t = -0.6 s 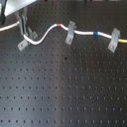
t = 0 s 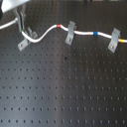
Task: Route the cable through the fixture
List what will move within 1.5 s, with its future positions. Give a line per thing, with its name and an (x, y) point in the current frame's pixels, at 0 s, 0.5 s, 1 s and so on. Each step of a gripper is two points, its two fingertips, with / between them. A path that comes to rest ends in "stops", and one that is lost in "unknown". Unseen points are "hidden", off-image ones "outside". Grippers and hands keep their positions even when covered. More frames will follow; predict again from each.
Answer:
robot gripper: (21, 32)/(23, 31) (20, 27)/(23, 26) (23, 29)/(26, 28) (24, 29)/(27, 29)

